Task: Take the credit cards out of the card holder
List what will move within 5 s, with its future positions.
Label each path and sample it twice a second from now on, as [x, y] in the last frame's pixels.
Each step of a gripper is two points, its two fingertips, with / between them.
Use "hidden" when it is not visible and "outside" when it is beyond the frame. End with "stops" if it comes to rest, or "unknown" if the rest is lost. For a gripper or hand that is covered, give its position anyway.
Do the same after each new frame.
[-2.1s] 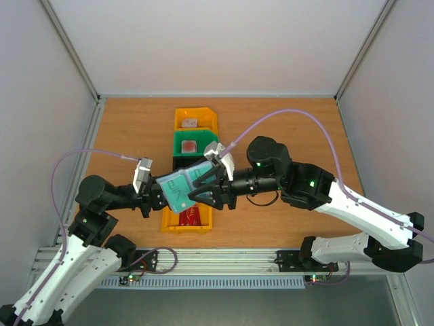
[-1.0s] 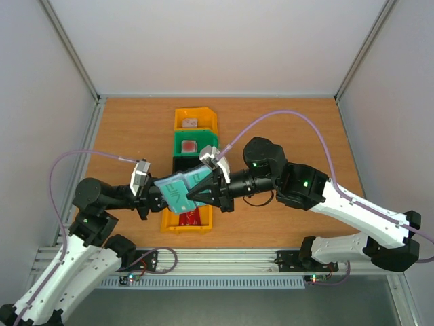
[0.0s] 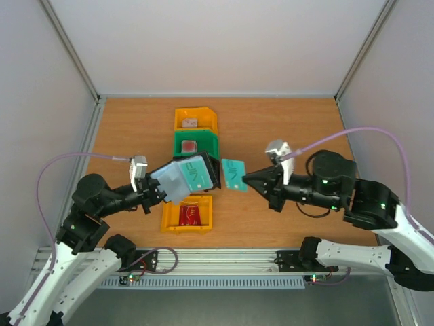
black card holder with clear sleeves: [182, 177] [168, 157] [161, 126] [158, 123] [159, 120] [160, 118] [161, 118] [166, 121] [179, 146] [170, 177] [178, 181]
teal credit card: [235, 175] [238, 125] [204, 117] [195, 151] [190, 167] [191, 171] [192, 174] [193, 174] [193, 174] hidden hidden
teal credit card: [196, 175] [176, 151] [170, 122] [167, 120] [169, 116] [171, 114] [173, 114] [178, 118] [190, 143] [183, 176] [193, 180]
robot's left gripper: [179, 180]/[179, 181] [163, 160]/[164, 161] [155, 129]/[156, 129] [153, 128]/[154, 128] [154, 124]/[155, 124] [155, 121]/[156, 121] [156, 121]/[157, 121] [160, 121]/[161, 121] [175, 149]/[176, 149] [168, 179]/[168, 180] [168, 187]/[169, 189]
robot's right gripper: [243, 178]/[243, 178] [243, 128]/[243, 128] [211, 106]/[211, 106] [201, 154]/[201, 154] [194, 166]/[194, 166] [195, 171]/[195, 171] [194, 170]/[196, 171] [200, 157]/[208, 157] [216, 152]/[218, 143] [190, 186]/[203, 161] [189, 190]/[190, 189]

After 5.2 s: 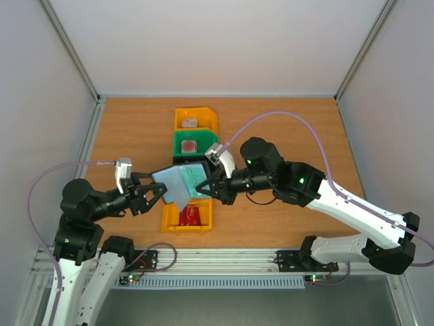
black card holder with clear sleeves: [182, 182] [180, 178] [173, 177] [163, 176] [159, 177] [157, 181] [159, 186] [161, 194] [163, 196] [165, 198] [167, 200]
teal credit card: [197, 181] [193, 178] [184, 177] [174, 177] [170, 179] [169, 184] [169, 190] [170, 198] [171, 200] [172, 202] [172, 204]
robot's left gripper: [163, 176]/[168, 186] [162, 178]/[164, 182] [170, 172]/[172, 176] [163, 179]/[165, 186] [163, 179]/[163, 183] [161, 188]/[161, 188] [162, 191]/[162, 191] [163, 200]/[163, 201] [164, 204]/[164, 206] [165, 206]/[165, 206] [165, 208]/[165, 208]
robot's right gripper: [198, 188]/[198, 187] [209, 179]/[210, 179] [180, 184]/[180, 183] [175, 185]/[175, 184] [171, 188]/[172, 187] [174, 199]/[174, 185] [181, 194]/[180, 192] [182, 199]/[182, 198] [184, 201]/[184, 200] [185, 203]/[185, 200] [191, 204]/[190, 193]

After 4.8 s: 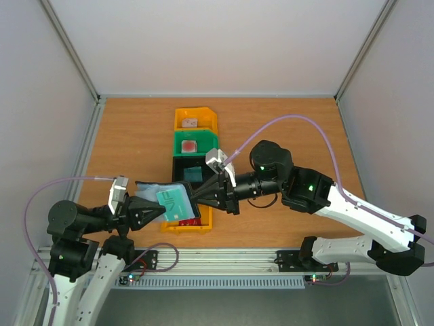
black card holder with clear sleeves: [167, 200] [166, 200] [174, 198] [174, 199] [175, 200] [235, 169] [242, 188] [249, 208] [257, 210] stops
teal credit card: [172, 204] [172, 203] [177, 202] [174, 204] [173, 204] [174, 188] [176, 183] [180, 178] [189, 172] [191, 170] [192, 172]
robot's left gripper: [165, 208]/[165, 208] [165, 208]/[165, 208] [165, 209]/[165, 209] [165, 202]/[164, 210] [165, 204]/[165, 204] [167, 188]/[167, 188] [168, 182]/[168, 182] [174, 177]/[174, 177] [182, 171]/[182, 171] [184, 167]/[184, 168] [142, 173]/[164, 171]
robot's right gripper: [193, 200]/[193, 197] [186, 204]/[185, 198] [193, 202]/[193, 202] [191, 204]/[190, 203] [193, 203]/[193, 202] [244, 175]/[245, 175] [243, 183]/[243, 183] [259, 200]/[269, 201] [202, 174]/[206, 160] [190, 169]/[190, 169] [191, 170]/[191, 170]

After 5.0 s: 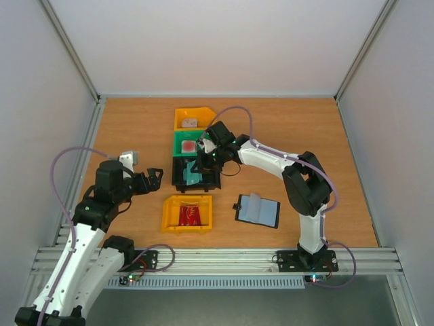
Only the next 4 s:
robot's left gripper: [140, 174]/[163, 172] [140, 180]/[163, 178] [142, 180]/[165, 180] [143, 181]/[165, 180] [138, 176]/[161, 174] [124, 162]/[150, 161] [132, 151]/[156, 154] [133, 146]/[157, 149] [134, 146]/[158, 149]
robot's right gripper: [192, 171]/[192, 171] [189, 173]/[189, 173] [190, 172]/[192, 172] [194, 171]/[203, 169] [232, 132]/[255, 120] [296, 150]/[322, 147] [286, 162]/[309, 157] [281, 152]/[303, 145] [283, 154]/[305, 147]

